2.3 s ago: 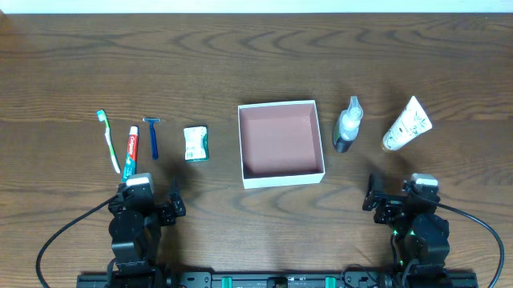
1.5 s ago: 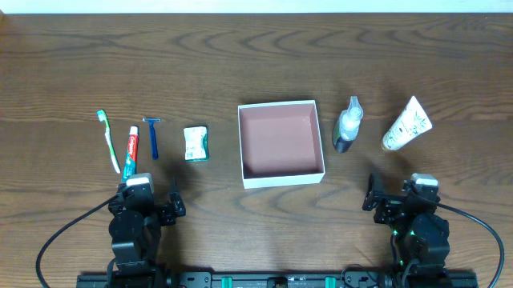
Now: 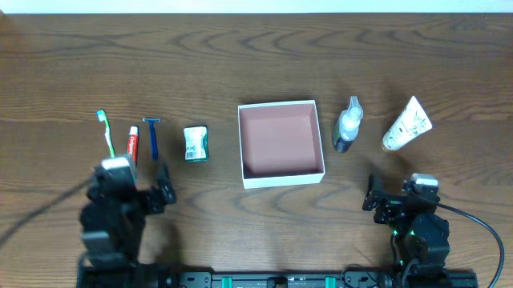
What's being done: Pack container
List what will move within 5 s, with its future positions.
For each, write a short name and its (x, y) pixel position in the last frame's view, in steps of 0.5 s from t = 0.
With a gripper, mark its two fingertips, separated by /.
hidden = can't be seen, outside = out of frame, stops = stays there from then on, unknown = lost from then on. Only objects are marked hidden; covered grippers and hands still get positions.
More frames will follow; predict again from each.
green and white toothbrush: (108, 142) (108, 142) (108, 142) (108, 142) (108, 142) (108, 142) (108, 143) (112, 150) (126, 122) (224, 114) (232, 122)
robot's left gripper: (116, 168)/(161, 161) (83, 113)/(135, 110) (76, 149)/(115, 135) (79, 141)/(115, 130) (83, 143)/(116, 135) (93, 146)/(114, 141) (105, 141)/(106, 141) (111, 148)/(112, 148) (127, 122)/(128, 121) (224, 114)/(225, 114) (249, 135)/(249, 135)

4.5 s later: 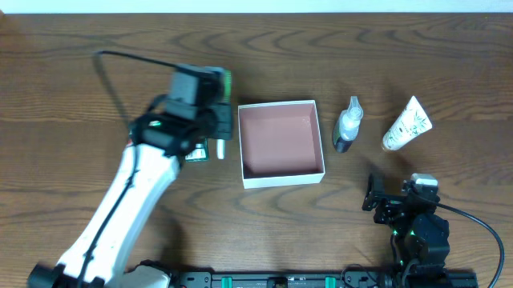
green and white toothbrush: (224, 114) (232, 122) (240, 130) (248, 138) (242, 144) (242, 146) stops
white box with pink interior: (281, 144) (279, 145) (277, 145) (276, 146) (274, 146) (272, 148) (270, 149) stops
robot's left gripper: (224, 114)/(225, 114) (249, 135)/(249, 135) (247, 140)/(248, 140) (246, 136)/(247, 136) (240, 140)/(241, 140) (240, 150)/(241, 150) (235, 149)/(246, 151) (248, 149)/(249, 149) (202, 103)/(218, 104) (114, 125)/(143, 119) (115, 142)/(141, 139)

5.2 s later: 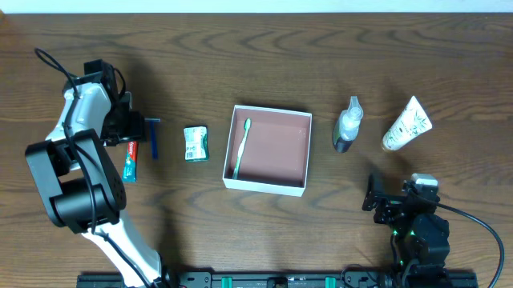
red and teal toothpaste tube: (131, 154) (131, 156) (131, 158) (176, 133) (223, 122) (251, 143) (250, 146) stops
robot's left gripper: (116, 143)/(140, 141) (118, 149)/(131, 147) (129, 153)/(131, 153) (138, 121)/(140, 121) (240, 108)/(241, 109) (254, 138)/(255, 138) (250, 141)/(250, 141) (247, 144)/(255, 146) (244, 113)/(260, 117) (136, 113)/(163, 110) (131, 137)/(156, 133)

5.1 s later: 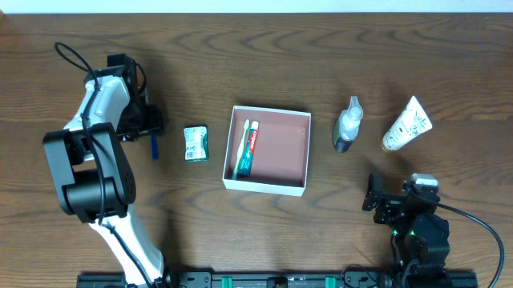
blue razor: (152, 137) (153, 138) (174, 139) (233, 133) (253, 147) (256, 149) (257, 150) stops
robot's left gripper: (134, 139)/(158, 135) (152, 140)/(153, 140) (158, 122)/(159, 122) (241, 120)/(242, 120) (252, 146)/(253, 146) (254, 148)/(261, 149) (250, 149)/(259, 150) (174, 102)/(203, 101) (169, 131)/(196, 131) (177, 148)/(205, 148) (184, 152)/(199, 151)

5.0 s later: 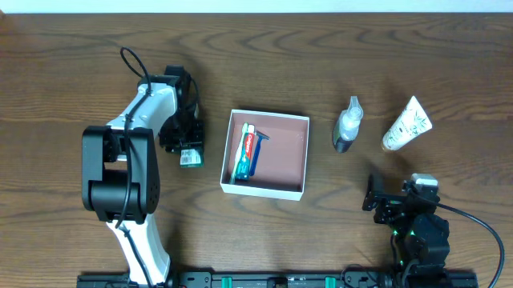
green and white soap packet: (191, 150) (221, 134) (243, 131) (244, 142) (244, 145) (247, 148) (247, 165) stops
robot's left gripper: (184, 154)/(199, 153) (205, 123)/(223, 126) (243, 141)/(258, 145) (237, 143)/(252, 146) (235, 143)/(251, 146) (235, 143)/(254, 147) (233, 145)/(252, 149) (214, 112)/(241, 115) (83, 118)/(132, 99) (74, 124)/(124, 103) (74, 124)/(124, 103)
robot's right gripper: (372, 176)/(412, 180) (372, 176)/(412, 180) (372, 176)/(412, 180) (372, 176)/(412, 180) (372, 176)/(412, 180) (372, 176)/(412, 180) (372, 176)/(412, 180) (372, 176)/(412, 180) (373, 176)/(412, 180) (356, 169)/(389, 165) (370, 122)/(415, 120)

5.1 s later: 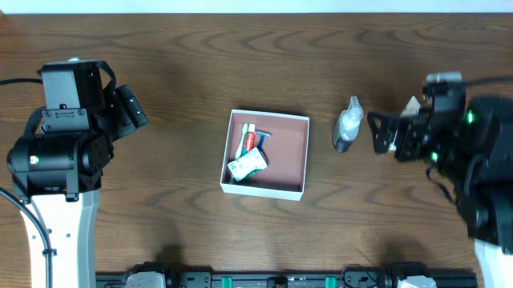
white lotion tube: (407, 126) (407, 126) (407, 126) (410, 126) (416, 104) (373, 100) (296, 117) (295, 117) (293, 126) stops
robot's right gripper: (371, 112)/(418, 110) (404, 83)/(450, 88) (400, 111)/(433, 111) (411, 117)/(426, 118) (430, 112)/(430, 112) (374, 106)/(374, 106) (300, 100)/(300, 100) (297, 99)/(298, 99) (283, 96)/(317, 89) (349, 86)/(396, 84) (337, 105)/(371, 107)

